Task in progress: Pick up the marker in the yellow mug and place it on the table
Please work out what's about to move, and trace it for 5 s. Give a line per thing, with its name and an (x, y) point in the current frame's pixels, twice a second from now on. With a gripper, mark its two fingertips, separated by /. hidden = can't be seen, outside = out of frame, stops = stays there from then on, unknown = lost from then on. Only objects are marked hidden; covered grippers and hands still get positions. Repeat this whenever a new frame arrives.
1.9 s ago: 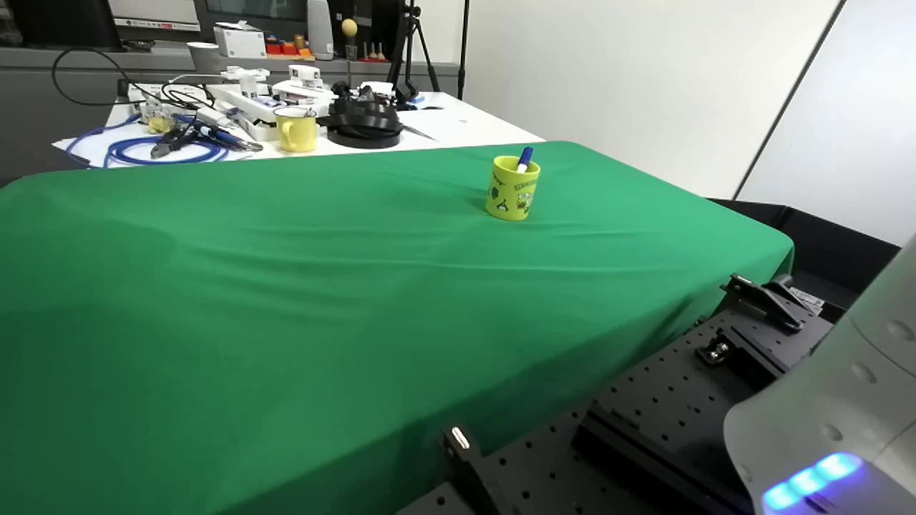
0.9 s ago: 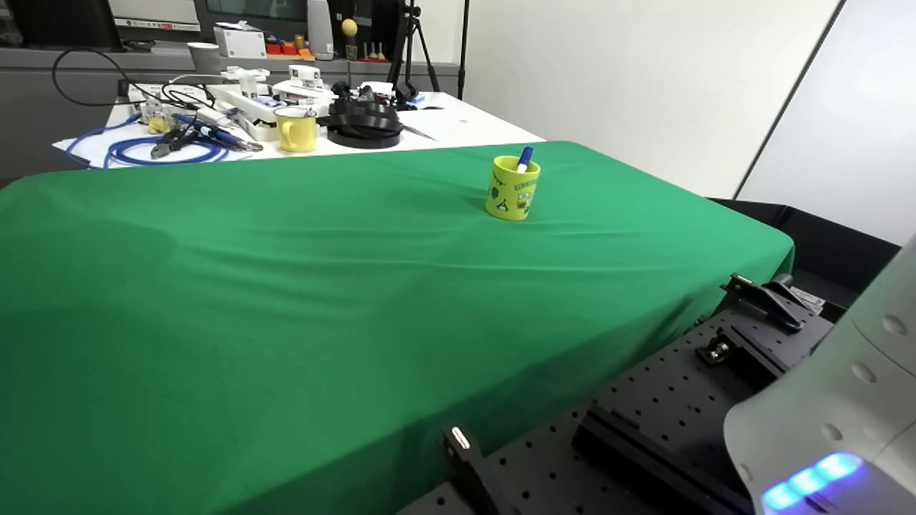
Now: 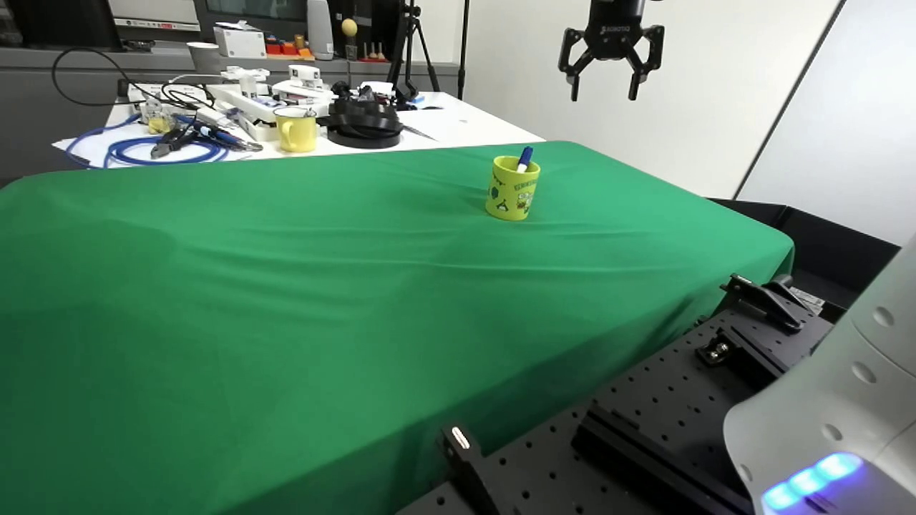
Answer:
gripper: (628, 98)/(576, 99) (598, 116)/(550, 109) (573, 124)/(531, 112) (573, 124)/(531, 112) (570, 134)/(529, 123) (562, 147)/(525, 137) (551, 153)/(515, 143) (547, 158)/(511, 149) (539, 159)/(508, 151) (528, 159)/(515, 156) (522, 155)/(514, 154)

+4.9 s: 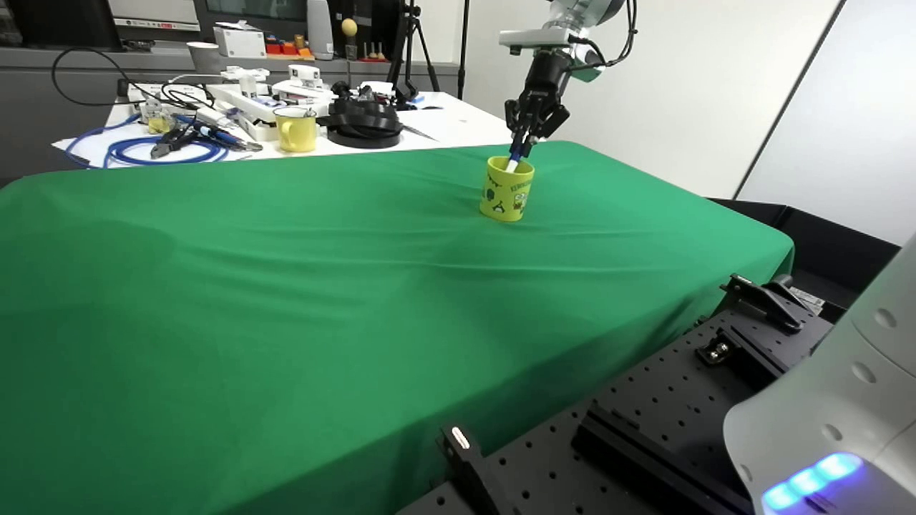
white marker with blue cap: (508, 172) (503, 155) (498, 138) (498, 115) (469, 112) (444, 127) (428, 152) (431, 162) (431, 160) (426, 164) (424, 163)
gripper: (523, 156)/(515, 155) (517, 142)/(508, 140) (514, 121)/(505, 119) (516, 95)/(508, 92) (493, 88)/(485, 85) (455, 109)/(448, 106) (449, 139)/(444, 135) (455, 156)/(450, 152) (454, 152)/(449, 147) (460, 143)/(443, 130) (462, 117)/(439, 100)

